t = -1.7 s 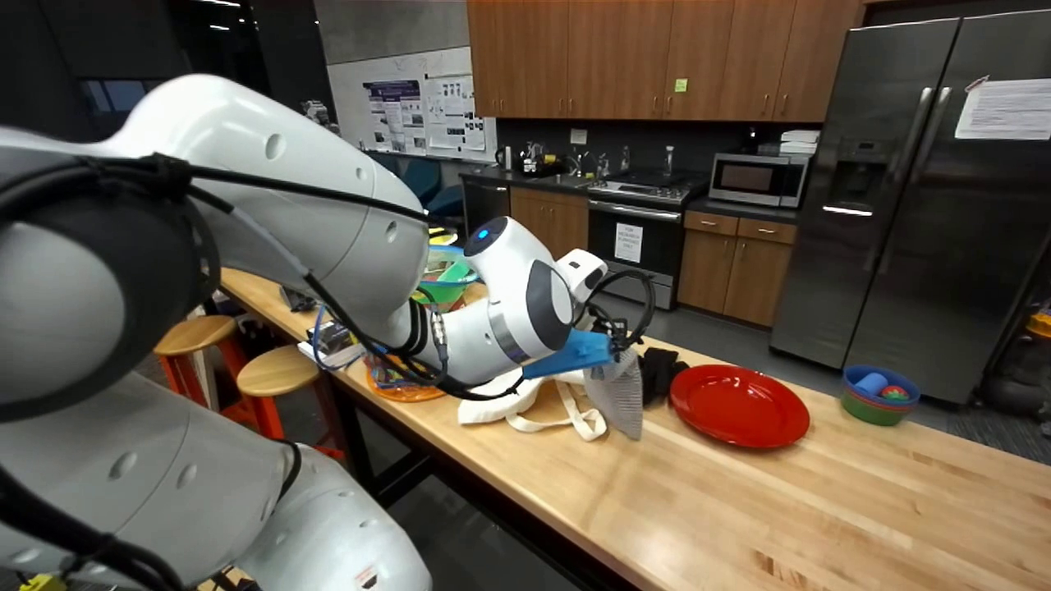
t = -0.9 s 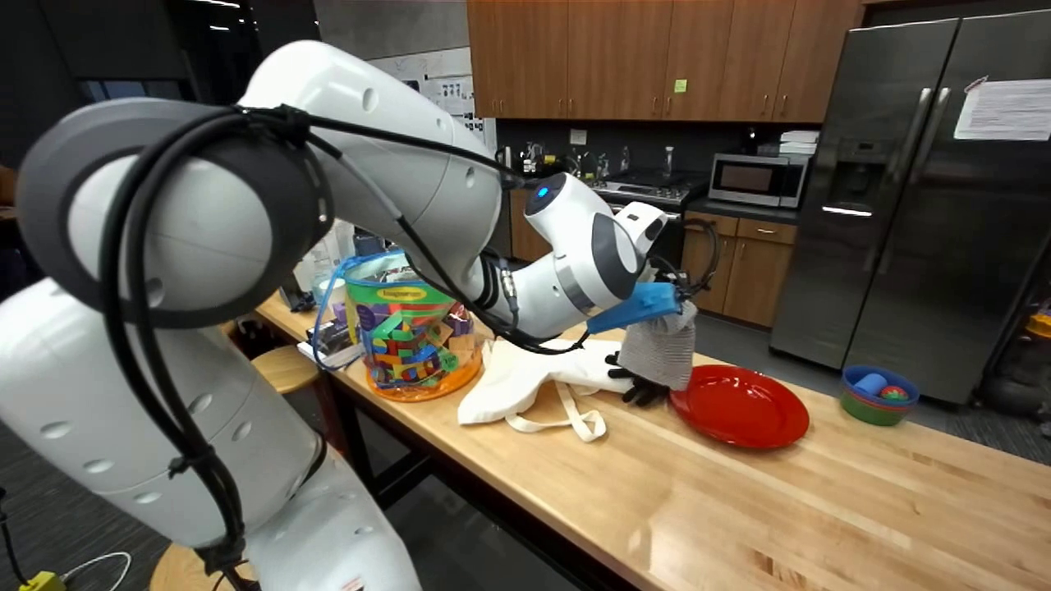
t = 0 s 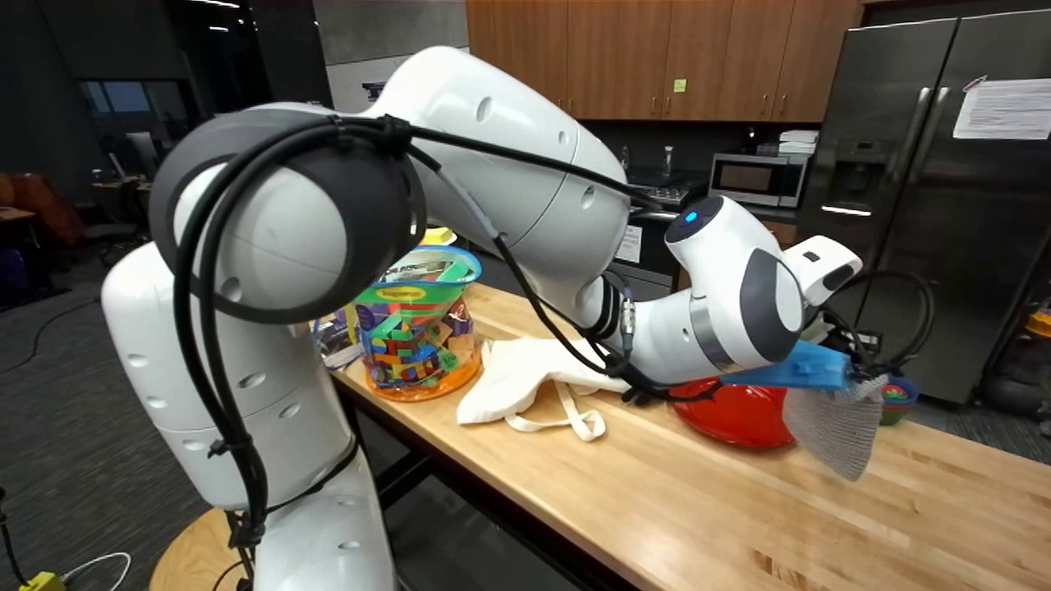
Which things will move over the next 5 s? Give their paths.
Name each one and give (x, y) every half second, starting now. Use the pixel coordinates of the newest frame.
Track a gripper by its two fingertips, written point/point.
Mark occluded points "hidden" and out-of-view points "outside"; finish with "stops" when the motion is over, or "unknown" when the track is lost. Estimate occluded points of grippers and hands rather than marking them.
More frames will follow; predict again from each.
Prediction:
grey knitted cloth: (834, 424) (920, 513) (840, 530) (747, 512) (654, 456) (624, 434) (641, 428) (705, 428) (754, 463) (745, 484) (689, 472)
gripper: (864, 377)/(852, 377) (957, 457)/(942, 455) (867, 490)/(854, 487) (697, 475)/(688, 473) (606, 428)/(599, 426) (570, 411)/(564, 409) (607, 387)/(601, 383) (712, 389)/(706, 385) (772, 437)/(765, 432) (745, 492)/(738, 485) (655, 500)/(649, 495)

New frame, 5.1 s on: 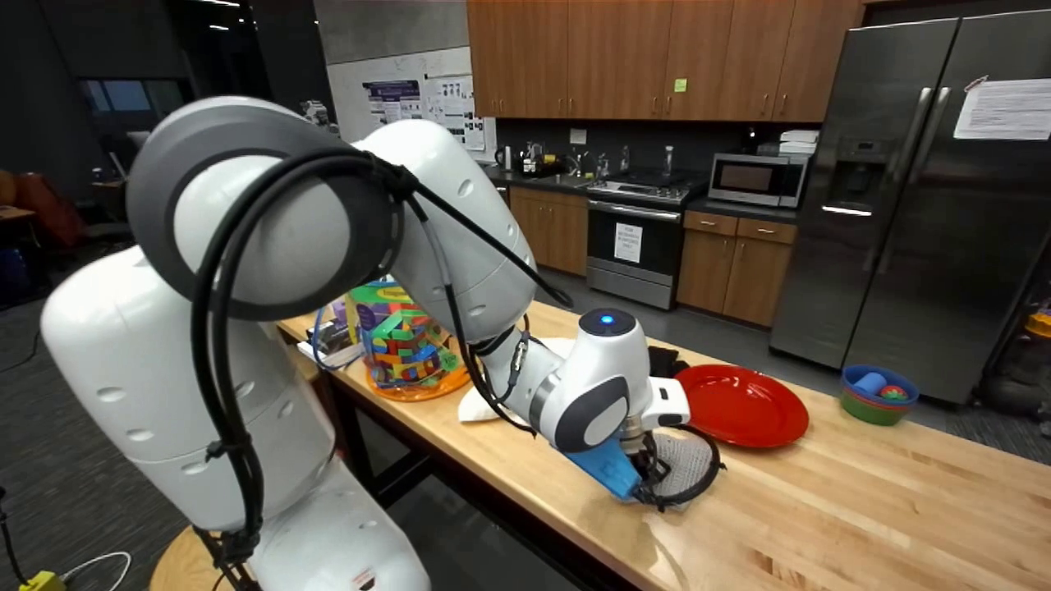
grey knitted cloth: (673, 468) (601, 420) (578, 405) (564, 401) (559, 400) (573, 407) (593, 423) (613, 439) (653, 476) (695, 515) (725, 530)
gripper: (638, 484)/(632, 479) (580, 425)/(573, 423) (542, 399)/(536, 399) (516, 388)/(510, 388) (515, 383)/(509, 384) (549, 395)/(543, 394) (594, 423)/(588, 421) (633, 456)/(626, 453) (666, 496)/(659, 491) (706, 546)/(698, 539) outside/(743, 589)

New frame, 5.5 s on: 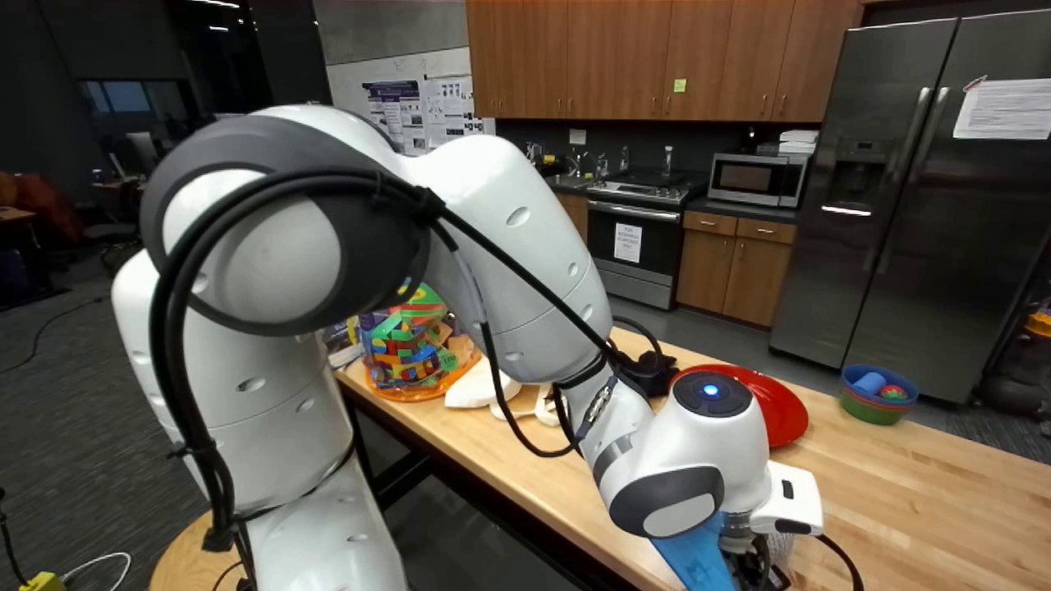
grey knitted cloth: (752, 543) (719, 504) (686, 464) (649, 437) (630, 438) (634, 446) (650, 459) (676, 481) (713, 512) (742, 532) (744, 519)
gripper: (749, 585)/(741, 576) (698, 521)/(691, 515) (659, 481)/(652, 476) (607, 450)/(600, 447) (580, 462)/(574, 459) (598, 472)/(592, 468) (618, 488)/(613, 483) (646, 513)/(640, 507) (680, 550)/(674, 543) (713, 579)/(707, 570) (697, 549)/(690, 541)

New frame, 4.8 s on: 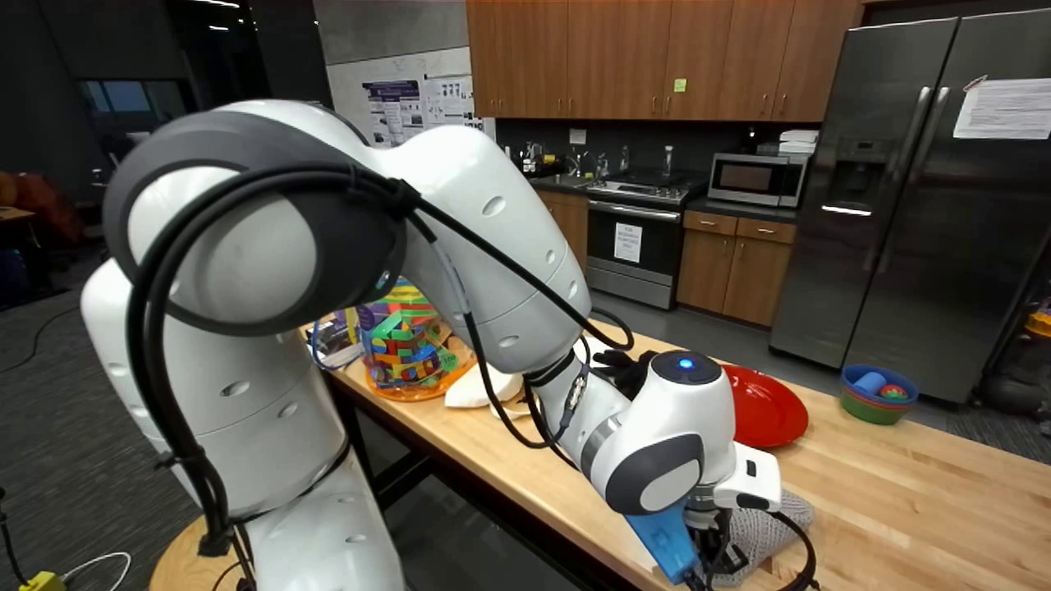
grey knitted cloth: (751, 534) (733, 497) (693, 471) (665, 452) (649, 440) (651, 442) (653, 443) (669, 453) (689, 471) (710, 493) (721, 502)
gripper: (711, 569)/(704, 561) (671, 517)/(665, 511) (636, 482)/(630, 478) (609, 463)/(603, 459) (586, 446)/(580, 443) (589, 450)/(583, 448) (610, 464)/(604, 461) (636, 484)/(630, 479) (666, 510)/(659, 505) (691, 533)/(683, 527) (703, 540)/(696, 533)

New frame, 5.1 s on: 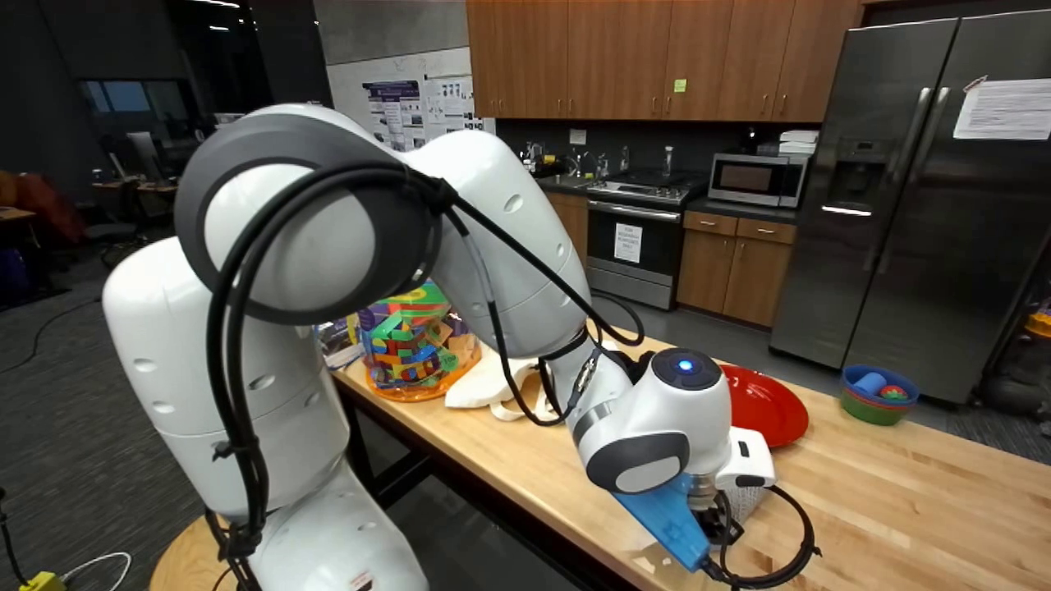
grey knitted cloth: (723, 502) (716, 482) (697, 468) (678, 455) (655, 442) (631, 432) (624, 429) (647, 444) (670, 464) (708, 498) (732, 516)
gripper: (703, 538)/(695, 532) (683, 515)/(676, 509) (657, 489)/(650, 484) (631, 468)/(624, 465) (593, 445)/(587, 443) (567, 437)/(562, 435) (576, 445)/(571, 443) (618, 471)/(612, 467) (652, 498)/(645, 493) (690, 540)/(683, 533) (721, 582)/(714, 574)

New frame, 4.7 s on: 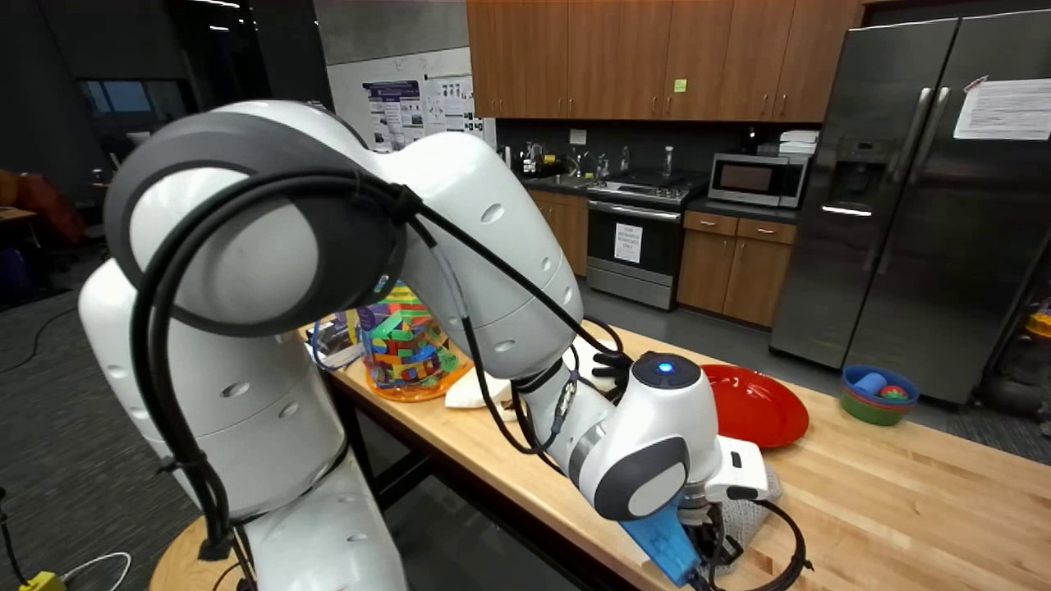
grey knitted cloth: (729, 517) (735, 515) (737, 509) (704, 476) (660, 447) (623, 432) (629, 443) (651, 466) (674, 489) (712, 518) (752, 541)
gripper: (708, 563)/(700, 555) (721, 581)/(713, 573) (690, 537)/(682, 531) (651, 495)/(644, 491) (602, 457)/(596, 454) (564, 450)/(558, 448) (591, 471)/(585, 468) (631, 502)/(625, 499) (657, 530)/(650, 526) (691, 562)/(684, 556) outside/(735, 588)

